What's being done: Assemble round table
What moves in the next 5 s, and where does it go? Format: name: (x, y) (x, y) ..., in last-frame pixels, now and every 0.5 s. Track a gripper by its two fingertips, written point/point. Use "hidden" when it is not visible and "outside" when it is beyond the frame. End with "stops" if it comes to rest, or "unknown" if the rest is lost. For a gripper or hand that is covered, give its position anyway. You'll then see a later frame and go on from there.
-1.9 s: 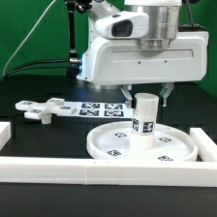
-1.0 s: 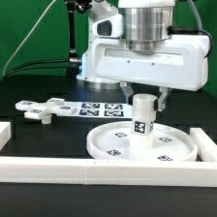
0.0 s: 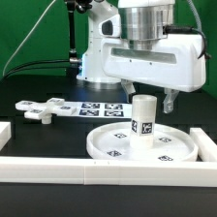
gripper: (135, 104)/(164, 111) (129, 106)/(165, 109) (128, 111)/(164, 107) (134, 113)/(161, 105) (140, 115)/(156, 104) (150, 116)/(148, 104) (153, 117)/(142, 105) (149, 115)/(143, 107) (143, 115)/(144, 107) (138, 114)/(149, 108) (136, 112)/(156, 110)

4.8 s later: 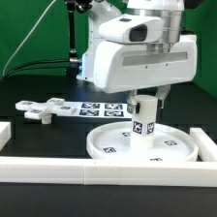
gripper: (137, 113)/(154, 109) (135, 112)/(156, 110) (132, 111)/(156, 112) (134, 110)/(155, 113) (135, 110)/(150, 114) (142, 109)/(148, 115) (146, 109)/(143, 116) (151, 109)/(141, 116) (157, 100)/(157, 110) (161, 98)/(165, 107) (157, 101)/(169, 109)

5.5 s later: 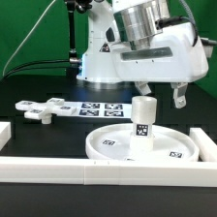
gripper: (153, 104)/(176, 107) (138, 92)/(170, 89) (128, 88)/(162, 82) (115, 93)/(147, 88) (98, 97)/(124, 90) (56, 94)/(84, 89) (62, 96)/(91, 90) (33, 94)/(63, 91) (29, 96)/(59, 94) (29, 102)/(58, 99) (30, 109)/(59, 105)

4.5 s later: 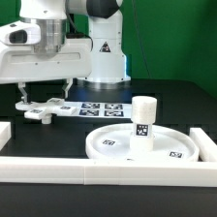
white cross-shaped table base: (46, 109) (46, 109) (46, 109) (61, 100) (86, 85) (115, 73) (137, 72) (139, 79) (143, 84) (146, 90) (147, 91)
gripper: (29, 102)/(58, 99) (30, 109)/(59, 105) (30, 111)/(58, 107) (35, 111)/(54, 108) (57, 98)/(77, 96) (101, 68)/(123, 66) (124, 74)/(149, 74) (126, 80)/(151, 80) (135, 85)/(158, 84) (134, 90)/(158, 89) (134, 90)/(158, 90)

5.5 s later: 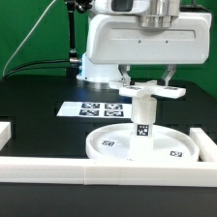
gripper: (133, 91)/(158, 90) (135, 90)/(160, 92) (138, 90)/(157, 93) (142, 90)/(151, 94) (143, 89)/(150, 95) (145, 73)/(157, 76) (142, 74)/(166, 77) (140, 75)/(177, 74) (139, 77)/(179, 73) (140, 77)/(177, 72) (143, 79)/(164, 73)

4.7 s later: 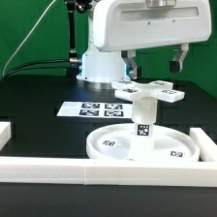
white cross-shaped table base: (147, 92) (147, 92) (147, 92) (147, 92) (145, 92) (143, 92) (142, 92) (145, 92) (144, 92) (145, 92) (146, 93)
gripper: (140, 77)/(172, 72) (144, 83)/(159, 76) (145, 85)/(148, 77) (152, 91)/(146, 83) (146, 96)/(141, 87) (143, 96)/(140, 89) (142, 96)/(140, 89) (136, 95)/(150, 91) (134, 94)/(154, 92) (133, 93)/(159, 94) (135, 93)/(159, 95)

